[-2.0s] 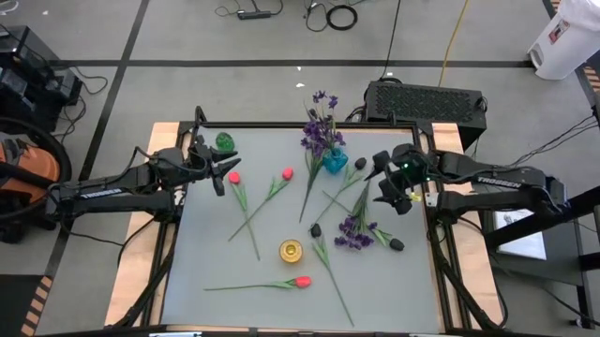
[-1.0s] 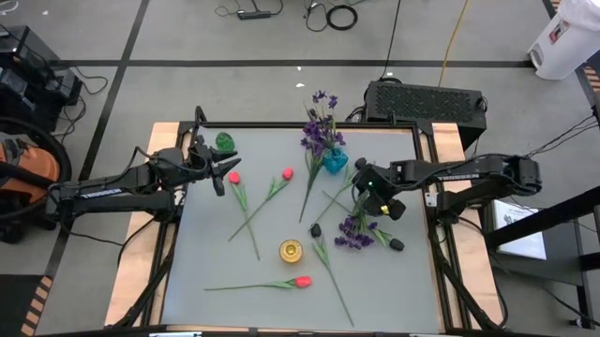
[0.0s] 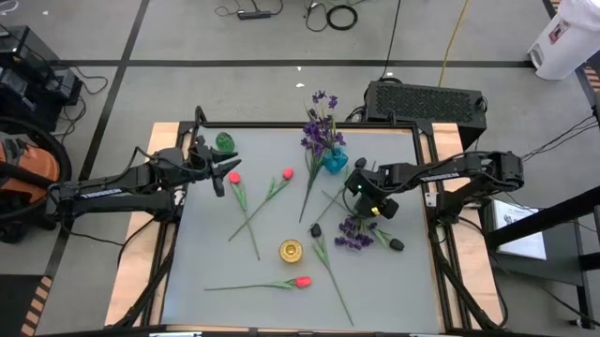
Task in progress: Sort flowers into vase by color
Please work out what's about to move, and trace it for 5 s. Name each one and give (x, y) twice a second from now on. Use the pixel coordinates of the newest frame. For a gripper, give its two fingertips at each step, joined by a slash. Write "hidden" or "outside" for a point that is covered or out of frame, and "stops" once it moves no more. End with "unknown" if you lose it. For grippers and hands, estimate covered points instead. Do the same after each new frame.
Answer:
purple flower bunch: (356, 225) (356, 225) (353, 223) (348, 220) (343, 212) (352, 190) (368, 161) (377, 139) (385, 129) (388, 124) (385, 119)
robot's right gripper: (367, 208)/(353, 196) (365, 205)/(357, 199) (364, 201)/(363, 200) (362, 201)/(362, 201) (355, 199)/(355, 198) (357, 182)/(357, 182) (366, 159)/(366, 158) (364, 136)/(364, 136) (366, 138)/(366, 138) (371, 134)/(371, 134) (365, 134)/(365, 133)

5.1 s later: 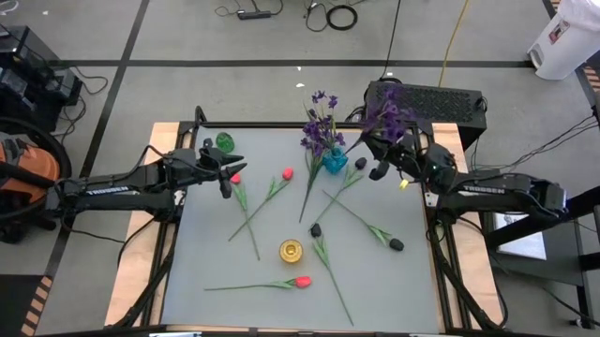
purple flower bunch: (384, 118) (374, 117) (363, 120) (356, 129) (349, 139) (348, 140) stops
robot's left gripper: (244, 158)/(247, 164) (244, 158)/(247, 164) (244, 158)/(247, 164) (244, 158)/(247, 164) (244, 158)/(247, 164) (245, 159)/(247, 166) (247, 160)/(250, 166) (269, 164)/(271, 169) (284, 170)/(287, 173) (293, 175)/(297, 179) (300, 184)/(305, 188)
robot's right gripper: (362, 134)/(362, 133) (354, 130)/(354, 130) (347, 134)/(348, 133) (344, 138)/(348, 131) (341, 144)/(348, 132) (341, 146)/(350, 131) (354, 151)/(362, 135) (362, 160)/(369, 145) (364, 169)/(371, 154) (366, 173)/(373, 159) (367, 175)/(374, 161)

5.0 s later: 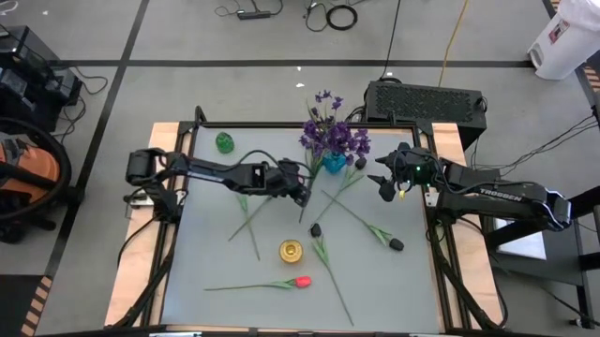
robot's left gripper: (300, 184)/(305, 188) (299, 191)/(304, 194) (304, 195)/(309, 198) (304, 201)/(309, 204) (305, 191)/(310, 194) (306, 183)/(311, 186) (306, 179)/(311, 182) (311, 183)/(316, 186) stops

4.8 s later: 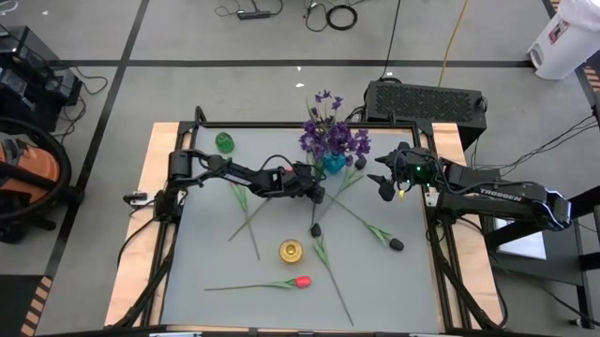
purple flower bunch with green leaves: (316, 158) (317, 158) (319, 157) (317, 155) (308, 151) (290, 144) (273, 135) (265, 130) (256, 124) (261, 148) (285, 171)
robot's left gripper: (313, 183)/(318, 186) (315, 182)/(319, 185) (316, 184)/(316, 184) (313, 182)/(313, 182) (299, 172)/(299, 172) (283, 163)/(283, 163) (262, 155)/(262, 155) (242, 149)/(242, 149) (232, 158)/(232, 159) (236, 179)/(236, 179) (255, 196)/(256, 196)
robot's right gripper: (367, 175)/(374, 161) (367, 175)/(374, 161) (367, 175)/(374, 161) (367, 175)/(374, 161) (368, 176)/(375, 162) (369, 178)/(375, 164) (368, 179)/(374, 165) (366, 180)/(372, 166) (361, 189)/(362, 173) (358, 203)/(356, 185) (346, 208)/(343, 190)

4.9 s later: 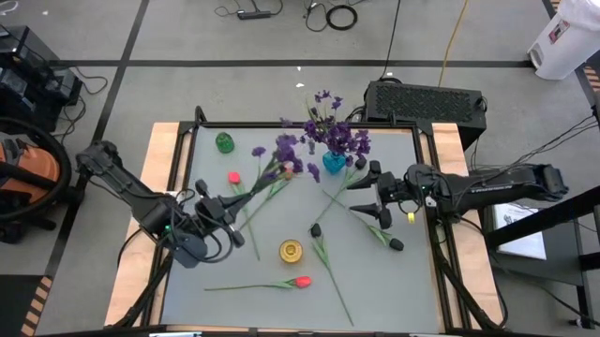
purple flower bunch with green leaves: (277, 168) (320, 183) (340, 188) (360, 193) (366, 189) (363, 175) (365, 177) (367, 178) (372, 178) (390, 172) (408, 166)
robot's left gripper: (251, 194)/(251, 194) (284, 203)/(284, 203) (308, 204)/(308, 204) (320, 204)/(320, 204) (325, 197)/(325, 197) (330, 189)/(330, 189) (331, 190)/(331, 190) (331, 191)/(331, 191) (331, 192)/(331, 192) (327, 189)/(328, 197) (314, 185)/(316, 192)
robot's right gripper: (349, 208)/(346, 189) (337, 210)/(334, 191) (340, 205)/(335, 185) (346, 205)/(341, 184) (346, 205)/(341, 183) (344, 200)/(340, 178) (334, 201)/(330, 181) (333, 194)/(332, 187) (333, 190)/(333, 190) (338, 190)/(338, 190) (371, 167)/(371, 167)

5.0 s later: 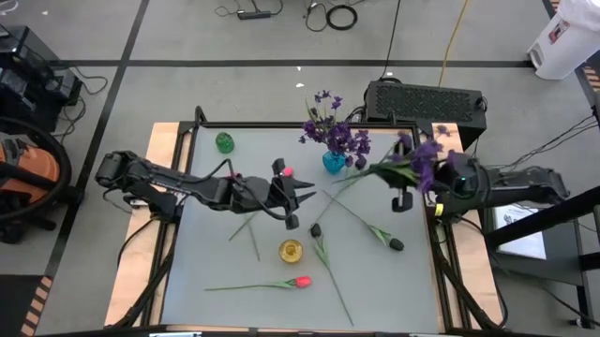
purple flower bunch with green leaves: (408, 166) (432, 146) (427, 137) (408, 121) (401, 95) (400, 85) (394, 78) (382, 83) (385, 81) (382, 83) (378, 88)
robot's right gripper: (371, 167)/(371, 167) (393, 140)/(393, 140) (396, 132)/(396, 132) (386, 121)/(386, 121) (377, 104)/(377, 104) (377, 103)/(377, 103) (368, 95)/(368, 95) (357, 106)/(357, 106) (356, 103)/(356, 103) (354, 108)/(354, 108) (350, 115)/(350, 115)

